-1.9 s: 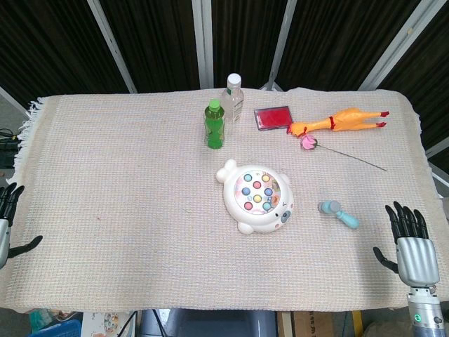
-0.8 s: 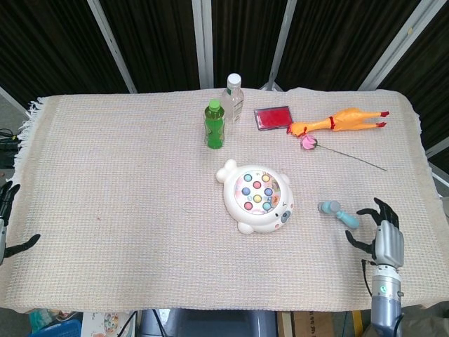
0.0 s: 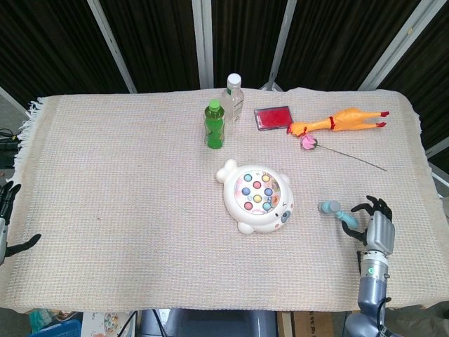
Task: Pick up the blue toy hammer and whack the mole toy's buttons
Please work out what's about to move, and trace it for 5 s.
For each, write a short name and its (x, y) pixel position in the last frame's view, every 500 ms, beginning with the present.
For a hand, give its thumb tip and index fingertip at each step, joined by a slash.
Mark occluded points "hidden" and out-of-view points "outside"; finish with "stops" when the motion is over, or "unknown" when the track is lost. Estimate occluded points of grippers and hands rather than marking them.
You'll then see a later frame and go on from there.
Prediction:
blue toy hammer: (339, 213) (339, 213) (339, 213) (338, 213) (338, 212) (336, 211) (335, 211) (335, 211) (336, 210) (337, 206) (334, 201)
right robot hand: (342, 221)/(351, 211) (342, 218)/(348, 209) (340, 218)/(346, 209) (336, 216)/(342, 209) (335, 215)/(340, 210) (335, 214)/(339, 209) (334, 215)/(338, 210) (333, 215)/(338, 210) (334, 214)/(339, 210) (335, 209)/(340, 205) (331, 205)/(336, 200)

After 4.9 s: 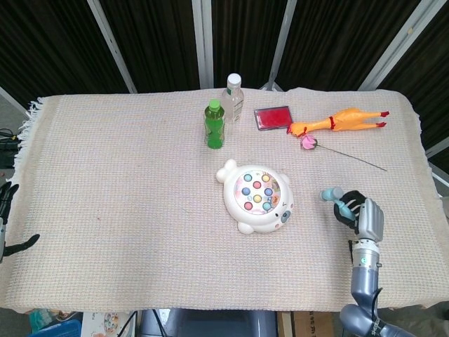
blue toy hammer: (338, 201) (317, 199) (296, 203) (279, 206) (282, 207) (282, 206) (276, 201) (272, 199) (271, 199) (271, 198) (289, 194)
right robot hand: (335, 205)/(340, 201) (316, 203)/(321, 199) (294, 206)/(298, 201) (278, 209)/(281, 202) (283, 211)/(285, 204) (281, 211)/(285, 203) (275, 206)/(279, 199) (272, 203)/(276, 196) (271, 203)/(275, 195) (270, 202)/(275, 194) (288, 199)/(293, 191)

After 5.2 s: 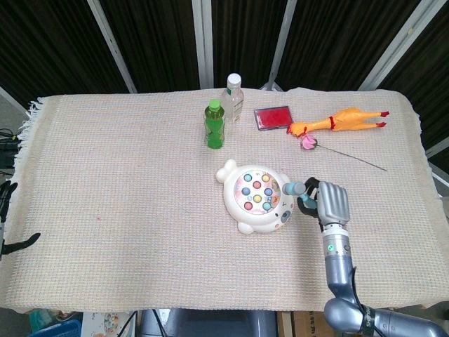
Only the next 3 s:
blue toy hammer: (300, 194) (330, 209) (337, 209) (339, 209) (340, 210) (342, 212) (342, 213)
right robot hand: (299, 199)/(304, 190) (328, 214)/(334, 206) (336, 214)/(341, 205) (338, 215)/(345, 204) (339, 215)/(346, 196) (341, 217)/(350, 186) (342, 222)/(356, 185)

